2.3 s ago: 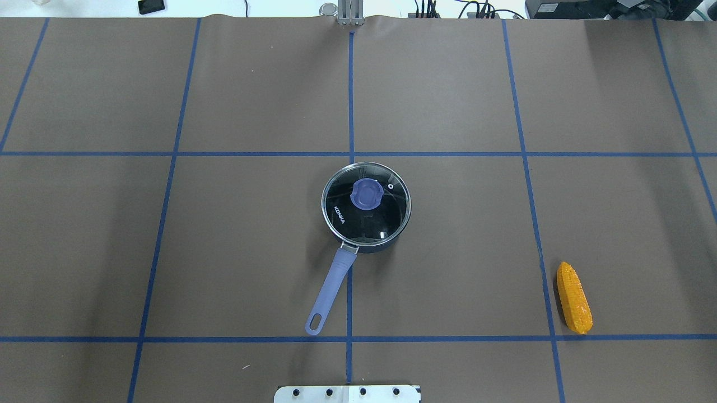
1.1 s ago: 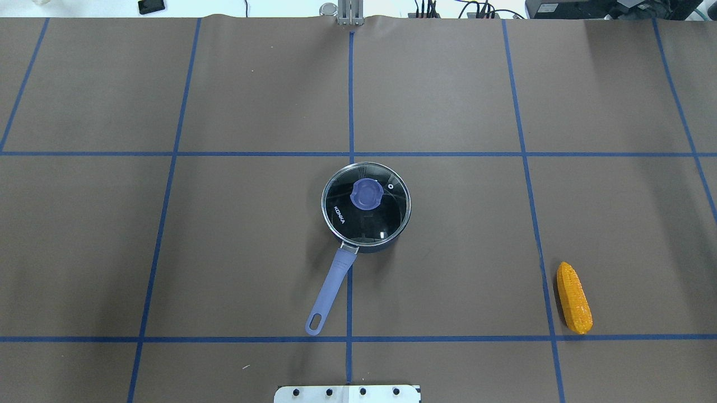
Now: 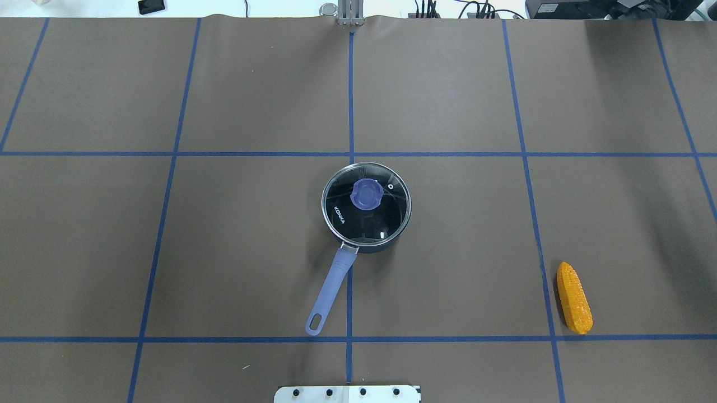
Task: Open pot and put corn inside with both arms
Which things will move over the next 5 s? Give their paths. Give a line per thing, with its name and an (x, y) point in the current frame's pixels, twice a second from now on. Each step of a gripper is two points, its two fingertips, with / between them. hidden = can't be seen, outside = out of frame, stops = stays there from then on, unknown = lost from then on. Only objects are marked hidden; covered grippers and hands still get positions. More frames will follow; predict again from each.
glass lid with blue knob: (366, 204) (366, 204) (366, 204) (366, 204) (366, 204) (366, 204) (366, 204) (367, 203) (356, 202) (297, 201) (237, 199)
robot's left gripper: outside (98, 80)/(139, 86) (233, 134)/(280, 138) (314, 175)/(363, 176) (339, 190)/(385, 188) (341, 194)/(387, 192) (346, 195)/(386, 194) (351, 195)/(386, 194) (354, 194)/(386, 193) (352, 191)/(385, 191) (268, 183)/(302, 190)
robot's right gripper: outside (707, 103)/outside (705, 106)/outside (706, 108)/outside stops

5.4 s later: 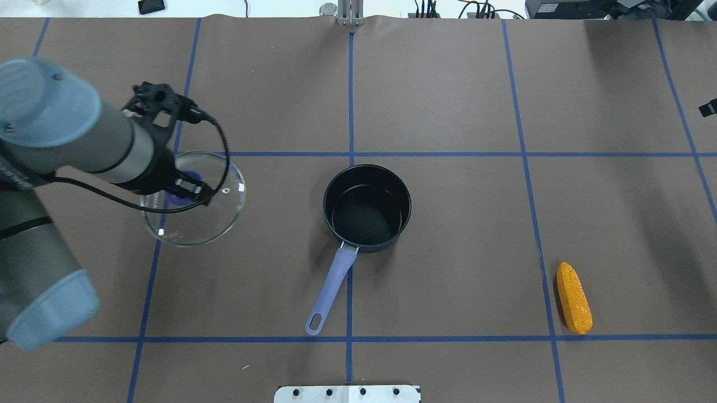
glass lid with blue knob: (194, 198) (146, 216) (99, 234) (66, 246) stops
robot's left gripper: (177, 184)/(209, 197) (68, 205)/(92, 222) (51, 233)/(69, 247) (49, 233)/(68, 248) (43, 221)/(70, 242) (1, 190)/(30, 210) outside outside stops
robot's right gripper: (702, 112)/outside (702, 113)/outside (702, 113)/outside (702, 114)/outside (700, 113)/outside (663, 119)/(702, 107) (612, 166)/(652, 159) (570, 230)/(613, 226) (560, 278)/(604, 276) (551, 298)/(592, 296) (556, 299)/(576, 298)

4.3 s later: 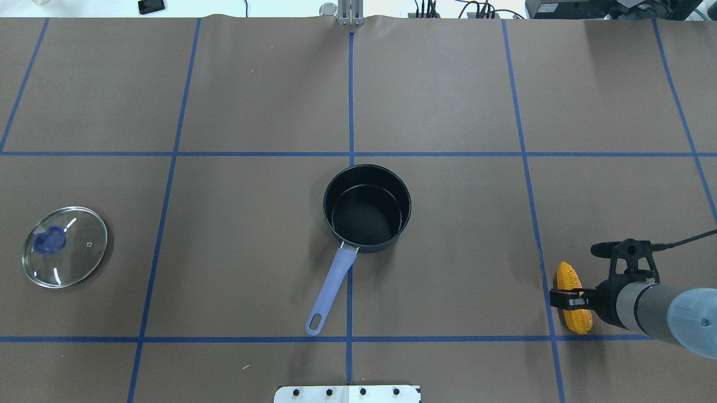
yellow corn cob: (574, 298) (571, 296) (553, 283) (475, 246) (397, 209) (353, 192) (365, 200) (373, 208) stops
robot's right gripper: (553, 293)/(595, 291) (557, 300)/(581, 298) (543, 286)/(563, 285) (449, 229)/(469, 228) (381, 203)/(403, 203) (339, 191)/(360, 193) (356, 198)/(376, 199) (364, 208)/(384, 209) (350, 203)/(391, 204) (382, 158)/(428, 159) (480, 109)/(525, 101)

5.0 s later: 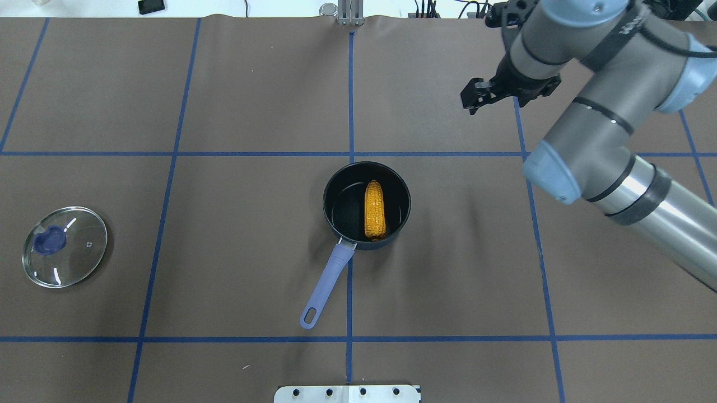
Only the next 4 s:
robot's right gripper: (472, 111)/(517, 104) (609, 102)/(652, 89) outside outside outside stops

